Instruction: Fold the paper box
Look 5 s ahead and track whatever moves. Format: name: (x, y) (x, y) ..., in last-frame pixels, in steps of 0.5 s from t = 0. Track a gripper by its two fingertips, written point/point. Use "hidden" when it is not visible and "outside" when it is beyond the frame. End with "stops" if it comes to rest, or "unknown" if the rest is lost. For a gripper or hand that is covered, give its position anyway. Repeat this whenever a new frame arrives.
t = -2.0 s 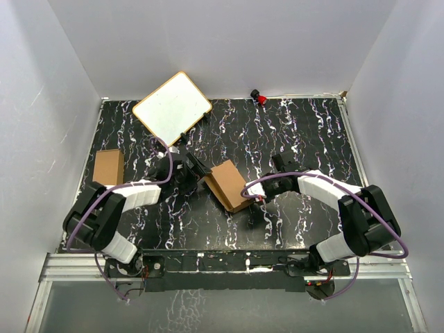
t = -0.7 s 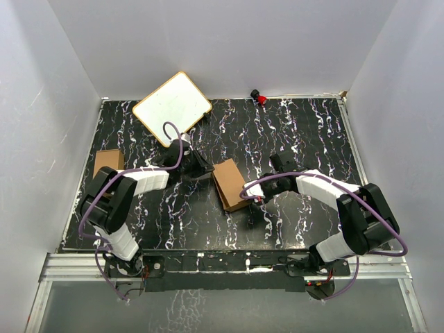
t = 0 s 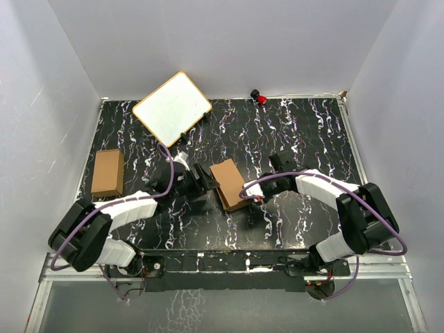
robot's left gripper: (207, 191)/(219, 184) (220, 204)/(230, 197) (225, 208)/(233, 203) (229, 206)/(232, 205) (228, 207)/(233, 204) (221, 206)/(229, 202) (216, 209)/(217, 209) (225, 210)/(226, 210) (232, 213)/(233, 213) (228, 209)/(229, 209) (225, 207)/(227, 207)
robot's right gripper: (246, 202)/(243, 195) (246, 202)/(243, 195) (246, 202)/(243, 195) (246, 202)/(243, 195) (246, 202)/(243, 195) (253, 210)/(247, 193) (259, 197)/(259, 193) (251, 199)/(250, 197) stops

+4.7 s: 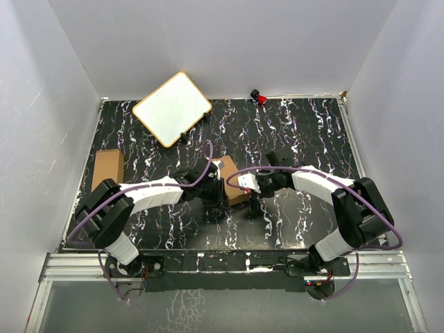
robot's left gripper: (226, 208)/(229, 207) (223, 210)/(226, 210) (219, 213)/(220, 213) (225, 215)/(226, 215) (229, 210)/(231, 210) (203, 190)/(221, 192) (204, 191)/(220, 188) (204, 197)/(220, 191) (203, 200)/(218, 192) (210, 197)/(222, 187) (216, 190)/(228, 181)
robot's right gripper: (250, 198)/(250, 194) (248, 201)/(247, 197) (248, 202)/(247, 199) (247, 205)/(246, 202) (247, 205)/(246, 202) (250, 190)/(252, 176) (241, 183)/(247, 183) (238, 184)/(242, 187) (240, 185)/(242, 187) (244, 185)/(245, 187) (244, 186)/(246, 188)

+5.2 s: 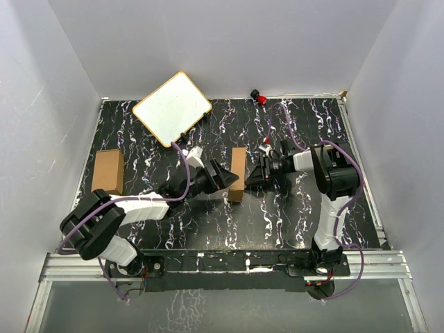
brown cardboard box: (237, 174) (233, 175) (230, 175) (209, 177) (167, 179) (144, 178) (142, 174) (142, 174) (141, 174) stops
robot's left gripper: (223, 181)/(238, 176) (227, 172)/(249, 170) (225, 176)/(239, 178) (204, 173)/(216, 175) (144, 181)/(155, 183) (133, 176)/(147, 182) (135, 172)/(155, 179) (149, 170)/(172, 174) (166, 188)/(167, 188) (147, 185)/(157, 188) (161, 174)/(164, 175)
robot's right gripper: (245, 183)/(247, 185) (260, 166)/(263, 167) (263, 166)/(265, 167) (263, 166)/(265, 167) (263, 166)/(265, 167) (263, 166)/(266, 167) (265, 164)/(268, 164) stops

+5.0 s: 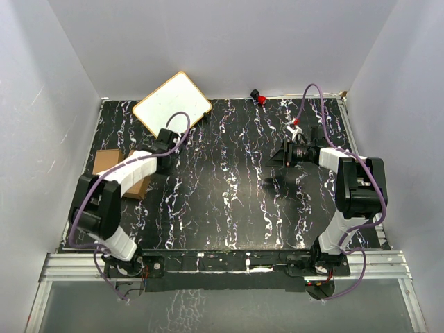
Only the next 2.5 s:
brown cardboard box: (138, 175) (137, 175) (131, 174) stops
robot's left gripper: (162, 172)/(164, 173) (148, 168)/(156, 169) (156, 162)/(166, 163) (171, 141)/(188, 140) (161, 97)/(179, 99) (162, 102)/(180, 103)
robot's right gripper: (266, 164)/(268, 164) (266, 164)/(268, 165) (266, 166)/(269, 166) (280, 139)/(297, 125) (305, 77)/(336, 60) (315, 73)/(347, 65)

